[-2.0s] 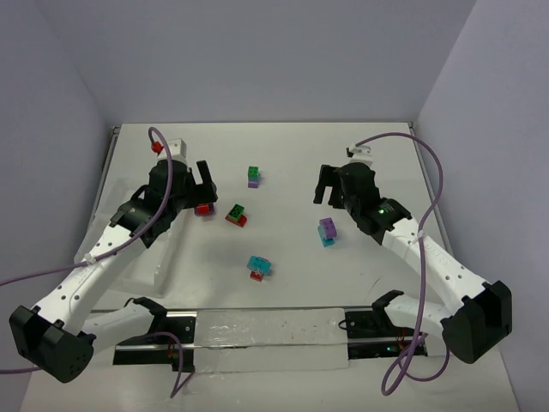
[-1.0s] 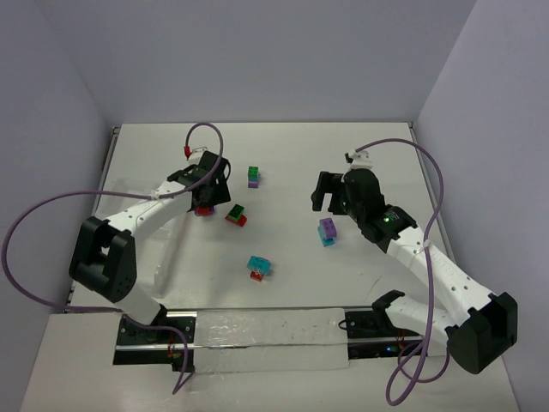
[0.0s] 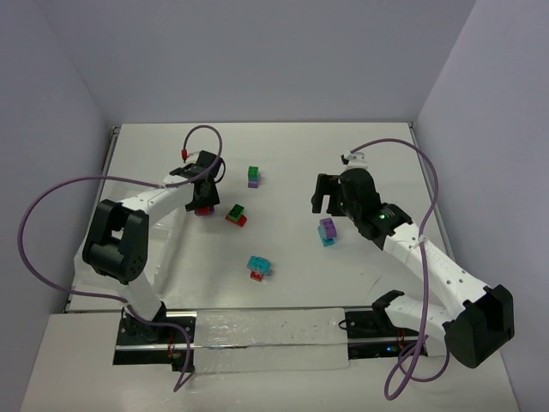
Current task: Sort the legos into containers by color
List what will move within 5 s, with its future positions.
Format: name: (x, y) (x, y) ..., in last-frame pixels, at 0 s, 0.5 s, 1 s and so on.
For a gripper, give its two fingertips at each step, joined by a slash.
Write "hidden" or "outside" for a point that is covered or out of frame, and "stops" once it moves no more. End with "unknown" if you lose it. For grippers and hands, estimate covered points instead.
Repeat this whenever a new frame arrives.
rounded red lego with flower print: (202, 209) (202, 209) (205, 209) (226, 171) (241, 179) (244, 183) (246, 183) (246, 183) (245, 186) (245, 186) (234, 179)
purple lego with orange print: (205, 210) (205, 210) (206, 210) (236, 175) (252, 185) (256, 189) (258, 189) (257, 189) (257, 192) stops
robot's left gripper: (194, 207)/(209, 204) (197, 206)/(212, 202) (200, 206)/(209, 204) (216, 166)/(225, 165) (240, 179)/(245, 179) (243, 182)/(248, 183) stops
robot's right gripper: (313, 199)/(341, 200) (315, 197)/(342, 199) (317, 198)/(345, 199) (306, 193)/(333, 187) (286, 207)/(303, 182) (260, 209)/(276, 177) (250, 205)/(265, 176) (248, 203)/(258, 183) (247, 201)/(256, 184) (247, 197)/(254, 184) (247, 195)/(254, 183)

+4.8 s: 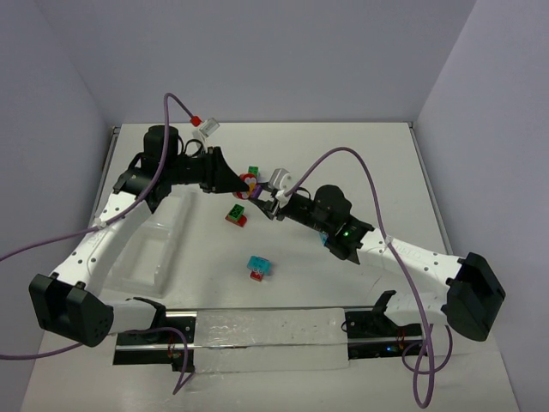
rounded red lego with flower print: (244, 186) (214, 166) (142, 169) (126, 184) (130, 193) (132, 194) hidden hidden hidden hidden hidden
purple lego with orange print: (256, 191) (264, 198) (280, 194) (281, 201) (279, 203) (265, 205) (250, 202) (243, 194) (240, 188) (238, 183) (237, 180)
robot's left gripper: (244, 185)/(248, 186) (214, 167)/(218, 165) (137, 174)/(143, 166) (120, 189)/(126, 182) (112, 197)/(128, 179) (167, 167)/(187, 158) (212, 171)/(222, 170) (211, 173)/(223, 177) (217, 173)/(232, 180) (227, 179)/(241, 186) (230, 181)/(241, 186)
robot's right gripper: (247, 196)/(254, 184) (257, 202)/(265, 191) (273, 196)/(282, 187) (276, 199)/(286, 195) (276, 199)/(287, 194) (264, 200)/(274, 194) (247, 199)/(255, 194) (242, 183)/(250, 185) (237, 181)/(245, 186) (231, 175)/(238, 180) (230, 173)/(237, 178)

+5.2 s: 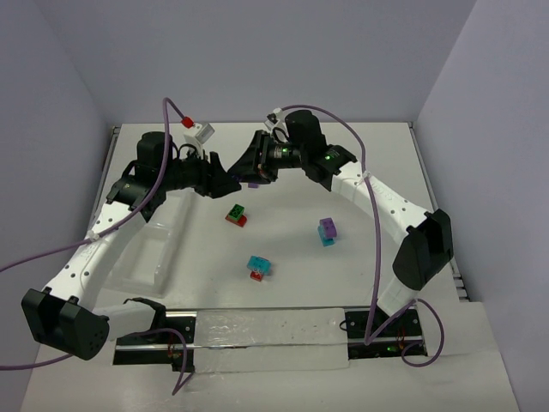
purple lego with orange print: (236, 179) (237, 178) (222, 173) (198, 167) hidden (157, 216) (160, 218) hidden hidden hidden hidden
robot's left gripper: (231, 181)/(241, 185) (233, 179)/(239, 182) (228, 181)/(233, 183) (175, 187)/(181, 185) (152, 199)/(163, 194) (154, 186)/(176, 178) (225, 188)/(249, 192) (226, 203)/(247, 209) (229, 209)/(244, 215) (230, 211)/(243, 216) (232, 211)/(239, 213)
robot's right gripper: (228, 172)/(235, 178) (227, 171)/(233, 177) (234, 168)/(247, 180) (283, 160)/(299, 170) (289, 171)/(309, 182) (293, 173)/(315, 182) (299, 181)/(322, 189) stops

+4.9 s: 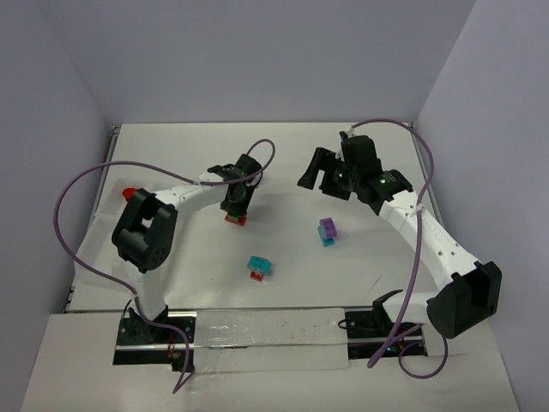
small green lego: (235, 212) (237, 180) (231, 201) (248, 216) (248, 214) (248, 214) hidden hidden hidden hidden hidden
rectangular red lego: (235, 218) (242, 185) (234, 204) (250, 221) (250, 221) (250, 221) (250, 221) (249, 222) (247, 223) (244, 224) (237, 232)
robot's left gripper: (233, 212)/(239, 215) (236, 181)/(243, 181) (228, 201)/(236, 200) (243, 218)/(254, 215) (218, 193)/(244, 185) (164, 181)/(188, 165) (164, 186)/(187, 171) (163, 187)/(187, 172) (162, 189)/(185, 173) (163, 190)/(187, 176) (205, 201)/(224, 193)
robot's right gripper: (299, 183)/(323, 190) (292, 187)/(314, 192) (290, 188)/(314, 192) (290, 193)/(314, 197) (281, 199)/(306, 199) (236, 212)/(261, 203) (240, 223)/(260, 215) (241, 223)/(257, 217) (240, 223)/(254, 216) (240, 222)/(250, 218) (261, 202)/(271, 201)

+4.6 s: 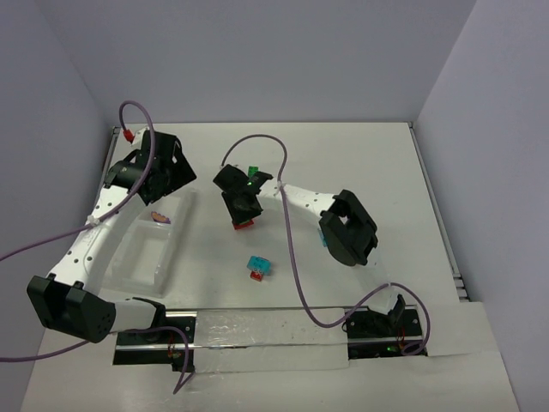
small green lego: hidden hidden (267, 201) (267, 201) (269, 203) (269, 203) (272, 199) (274, 202) (274, 203) (266, 199) (248, 199)
rectangular red lego: (243, 223) (236, 233) (230, 244) (228, 247) (227, 247) (230, 247) (181, 177) (134, 179) (128, 195) (123, 208) hidden
robot's left gripper: (164, 191)/(189, 177) (208, 203)/(226, 195) (213, 223)/(236, 217) (209, 238)/(237, 240) (215, 243)/(238, 247) (227, 247)/(236, 249) (191, 185)/(201, 182) (128, 179)/(135, 172) (123, 198)/(131, 190) (133, 186)/(153, 170) (228, 196)/(244, 186)
robot's right gripper: (240, 221)/(249, 217) (262, 202)/(272, 201) (264, 208)/(273, 208) (266, 209)/(276, 208) (266, 209)/(276, 209) (267, 210)/(276, 209) (270, 206)/(280, 205) (272, 209)/(282, 208) (273, 211)/(283, 210) (267, 206)/(277, 205) (244, 210)/(254, 206)

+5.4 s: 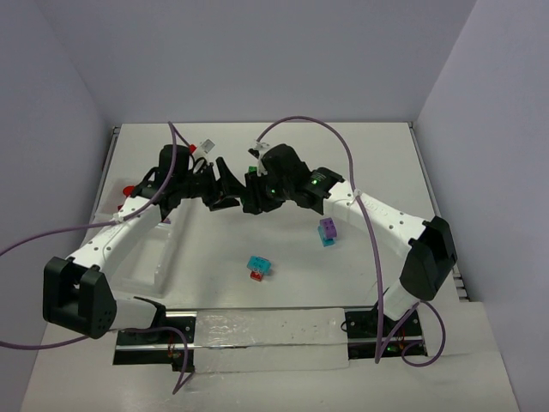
small green lego: (244, 199) (244, 199) (244, 199) (218, 200) (184, 201) (152, 210) (152, 208) (155, 204) (153, 204) (142, 227) (122, 237)
robot's left gripper: (240, 202)/(251, 193) (245, 203)/(252, 197) (249, 202)/(251, 200) (244, 203)/(247, 202) (178, 197)/(183, 195) (139, 208)/(143, 205) (145, 205)/(150, 202) (148, 201)/(152, 198) (148, 197)/(152, 194) (135, 223)/(139, 220) (105, 236)/(108, 232)
robot's right gripper: (244, 209)/(254, 206) (245, 211)/(255, 208) (246, 211)/(255, 208) (241, 207)/(260, 200) (277, 191)/(299, 186) (284, 194)/(306, 190) (277, 192)/(300, 189) (279, 176)/(302, 168) (275, 172)/(298, 163) stops

